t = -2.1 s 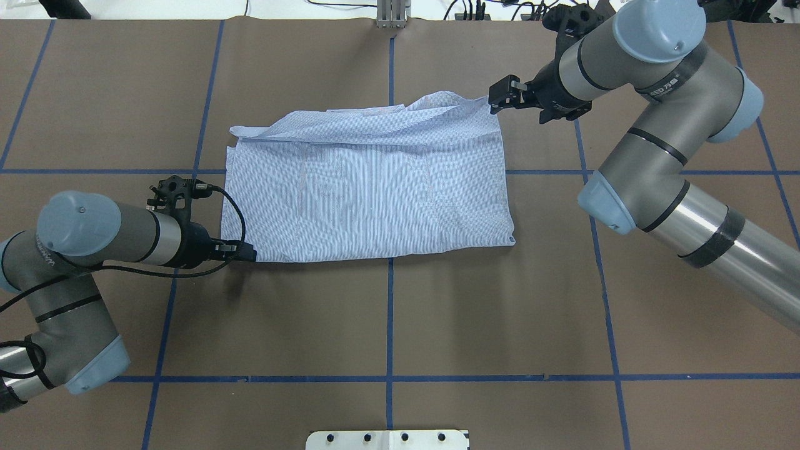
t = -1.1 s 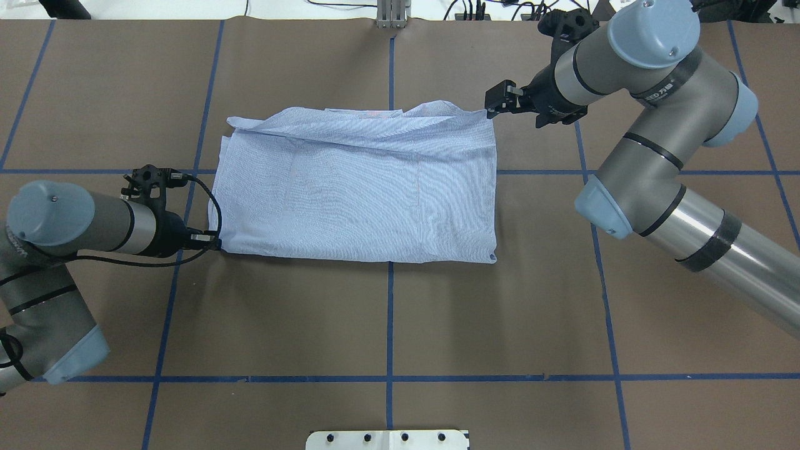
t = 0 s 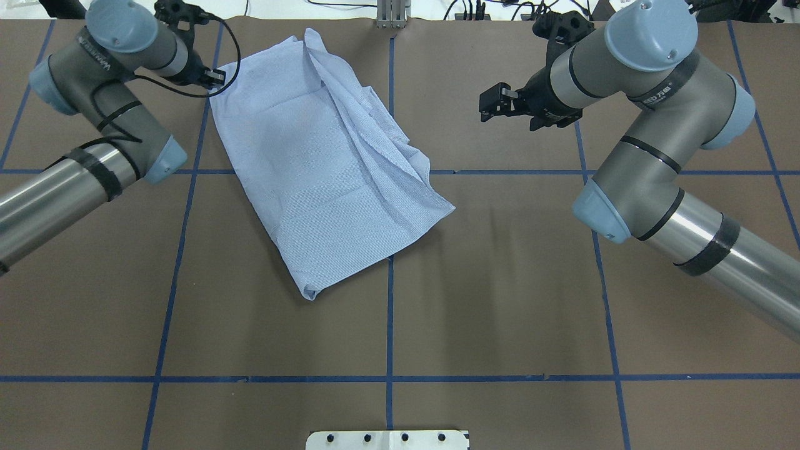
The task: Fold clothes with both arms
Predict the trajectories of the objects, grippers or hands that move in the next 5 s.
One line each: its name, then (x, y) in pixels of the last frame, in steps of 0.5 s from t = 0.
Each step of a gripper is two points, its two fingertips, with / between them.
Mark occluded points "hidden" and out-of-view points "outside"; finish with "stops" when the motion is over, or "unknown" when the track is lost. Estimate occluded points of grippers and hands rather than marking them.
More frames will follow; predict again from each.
robot's left gripper: (223, 73)/(224, 73) (215, 73)/(244, 79) (183, 95)/(225, 101) (205, 129)/(247, 129) (214, 138)/(256, 138) (215, 141)/(257, 140) (215, 141)/(257, 141) (215, 142)/(257, 141) (220, 154)/(262, 150) (230, 225)/(272, 214) (251, 269)/(291, 252)
robot's right gripper: (482, 118)/(526, 127) (458, 126)/(503, 138) (397, 178)/(443, 199) (378, 212)/(417, 235) (383, 221)/(413, 240) (389, 230)/(418, 248) (392, 230)/(419, 246) (401, 236)/(403, 237) stops

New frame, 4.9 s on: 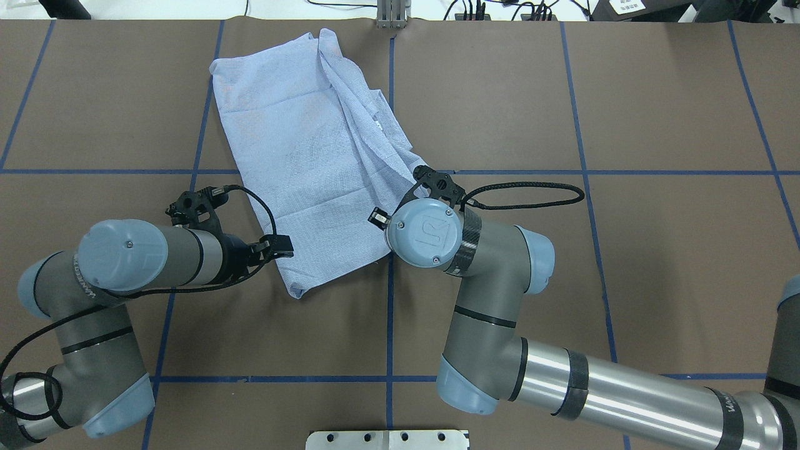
light blue striped shirt: (320, 161) (320, 161) (320, 161) (320, 161) (320, 161) (320, 161) (320, 161) (320, 161) (333, 177) (347, 195) (362, 214)
robot's left gripper: (249, 266)/(290, 250) (270, 285)/(308, 268) (294, 280)/(304, 276) (301, 274)/(301, 273) (302, 271)/(303, 271) (302, 271)/(303, 271) (302, 271)/(303, 271) (302, 271)/(303, 271) (303, 271)/(304, 271) (310, 274)/(310, 274) (322, 290)/(323, 290)
robot's right gripper: (398, 234)/(399, 235) (388, 224)/(416, 240) (384, 221)/(424, 244) (385, 233)/(424, 255) (385, 240)/(418, 261) (388, 242)/(416, 260) (389, 242)/(415, 259) (391, 244)/(407, 254) (396, 247)/(397, 248) (414, 249)/(415, 249) (432, 309)/(432, 310)

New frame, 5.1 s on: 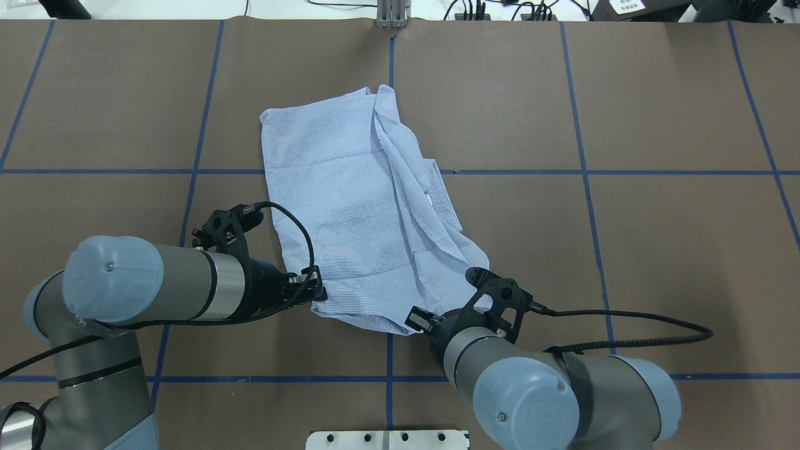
light blue striped shirt: (364, 216) (371, 241) (364, 224) (357, 201) (352, 185) (352, 177) (352, 171) stops
robot's left gripper: (324, 293)/(324, 292) (324, 315)/(325, 314) (306, 278)/(307, 277) (295, 200)/(296, 200) (277, 150)/(278, 150) (293, 133)/(294, 133) (287, 114)/(288, 114) (273, 103)/(297, 101) (225, 125)/(270, 122) (111, 165)/(164, 178) outside/(11, 186)
robot's right gripper: (431, 317)/(432, 317) (441, 330)/(441, 331) (417, 267)/(418, 267) (390, 188)/(391, 188) (384, 144)/(385, 144) (376, 129)/(377, 129) (384, 122)/(385, 122) (372, 100)/(396, 106) (382, 80)/(430, 92) (521, 85)/(573, 84) (712, 98)/(762, 83)

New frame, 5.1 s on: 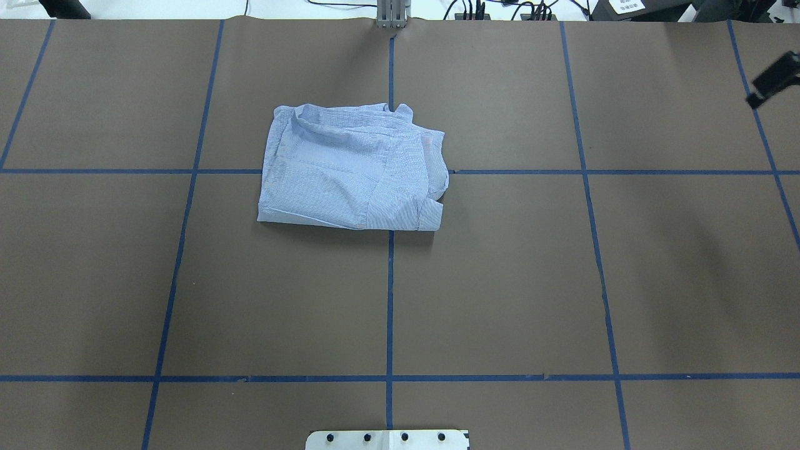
robot's right gripper: (742, 104)/(791, 88) outside outside outside outside outside outside outside outside outside outside

